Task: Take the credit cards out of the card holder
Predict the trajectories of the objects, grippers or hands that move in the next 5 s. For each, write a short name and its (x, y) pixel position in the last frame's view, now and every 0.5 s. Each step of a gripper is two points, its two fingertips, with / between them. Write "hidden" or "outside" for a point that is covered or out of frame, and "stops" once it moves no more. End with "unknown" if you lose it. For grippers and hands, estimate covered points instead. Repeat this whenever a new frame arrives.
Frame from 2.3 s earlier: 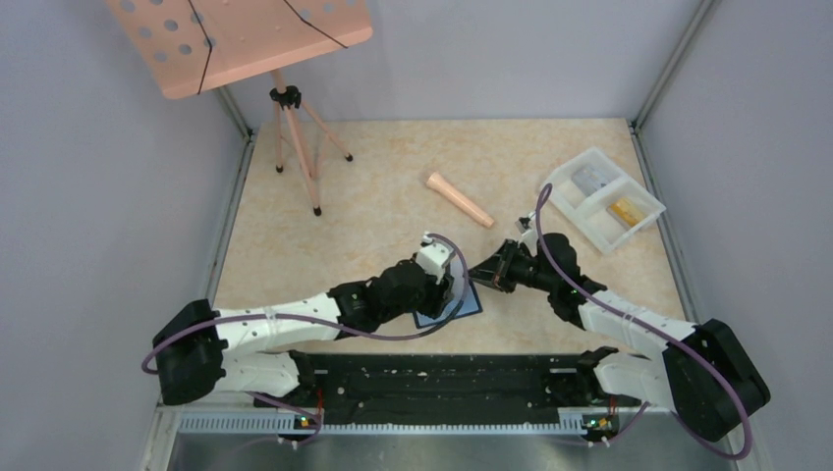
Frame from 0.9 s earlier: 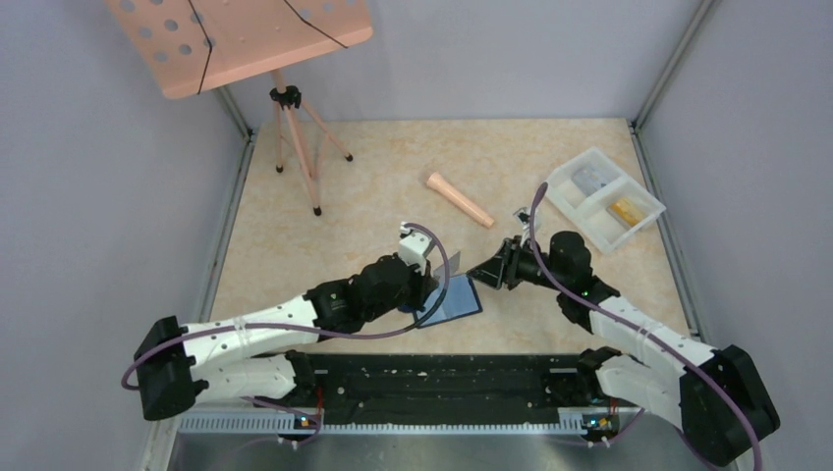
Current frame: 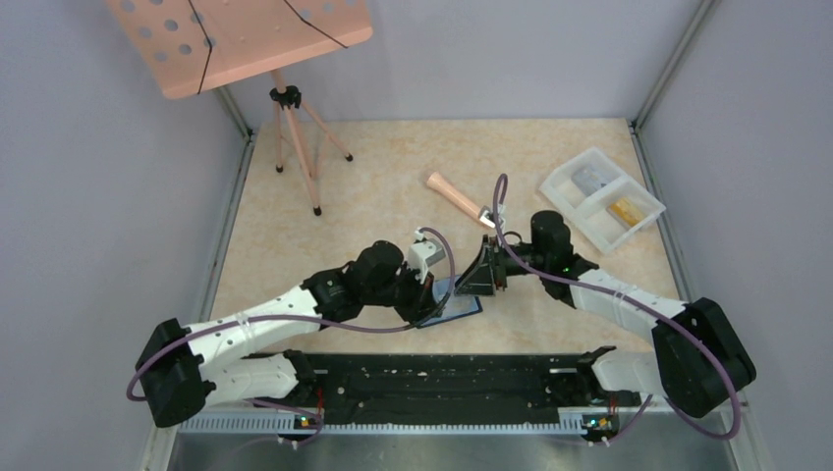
silver credit card: (450, 295) (458, 303) (456, 303) (463, 285) (471, 266) (459, 249) (446, 287) (442, 302) (441, 304) (441, 304) (466, 237)
robot's left gripper: (440, 312)/(440, 312) (444, 316)/(444, 316) (438, 305)/(442, 308) (431, 277)/(446, 284) (458, 267)/(466, 269) (458, 260)/(458, 260) (438, 291)/(438, 291) (433, 307)/(433, 307) (433, 309)/(433, 309) (433, 309)/(433, 309) (418, 297)/(435, 299)
robot's right gripper: (453, 291)/(454, 285) (441, 299)/(441, 296) (438, 290)/(438, 290) (445, 250)/(445, 250) (476, 228)/(476, 228) (477, 236)/(478, 237) (471, 242)/(474, 238) (450, 270)/(450, 266) (445, 284)/(445, 280) (444, 289)/(444, 288) (463, 241)/(463, 241)

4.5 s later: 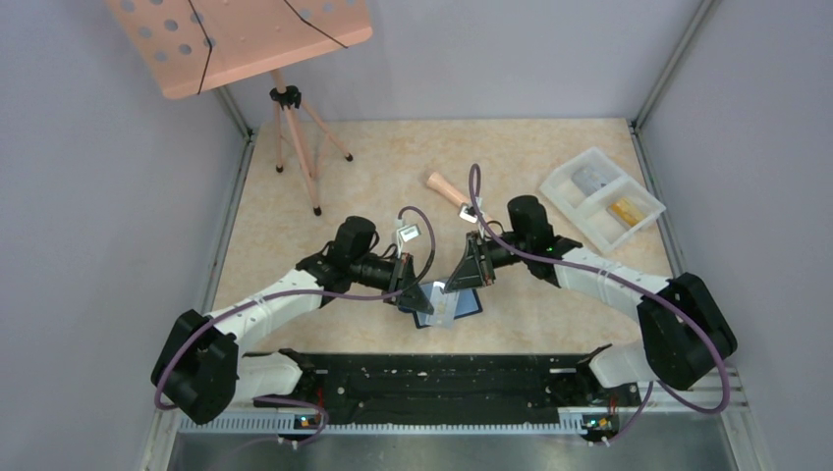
silver credit card: (441, 304) (466, 237) (513, 207) hidden hidden (583, 183) (583, 183) (583, 183) (582, 184) (579, 187) (574, 191)
robot's left gripper: (433, 309)/(433, 309) (416, 295)/(434, 298) (383, 269)/(413, 277) (355, 262)/(390, 270) stops
robot's right gripper: (444, 289)/(444, 288) (469, 232)/(469, 232) (556, 187)/(556, 187) (604, 183)/(604, 183) (609, 173)/(610, 173) (611, 159)/(611, 159) (610, 163)/(610, 163) stops

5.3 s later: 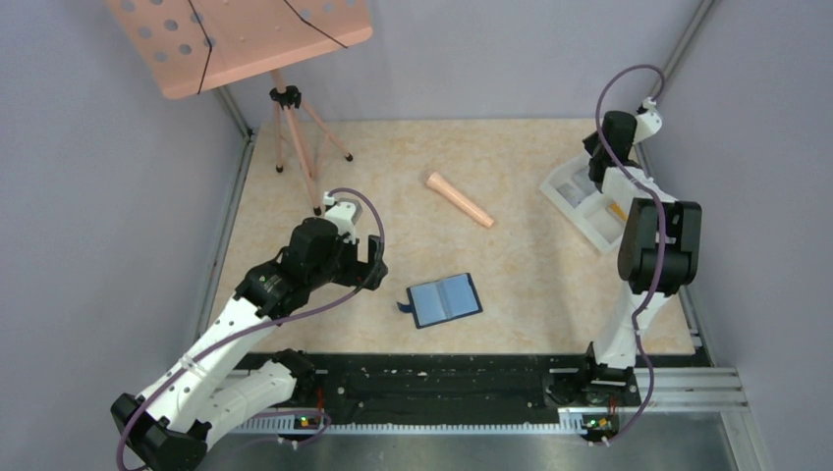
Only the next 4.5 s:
robot's left gripper: (349, 260)/(385, 269) (352, 264)/(387, 269) (376, 301)/(402, 298) (399, 304)/(406, 302) (405, 304)/(405, 304) (404, 303)/(404, 303) (398, 305)/(398, 305) (378, 280)/(402, 276) (353, 262)/(385, 263) (342, 264)/(374, 265)
robot's right gripper: (594, 137)/(598, 142) (533, 159)/(543, 165) (445, 266)/(467, 266) (421, 297)/(446, 293) (415, 300)/(441, 294) (427, 298)/(444, 294) (432, 292)/(442, 290) (435, 275)/(471, 269) (478, 269)/(514, 266) (492, 264)/(527, 264)

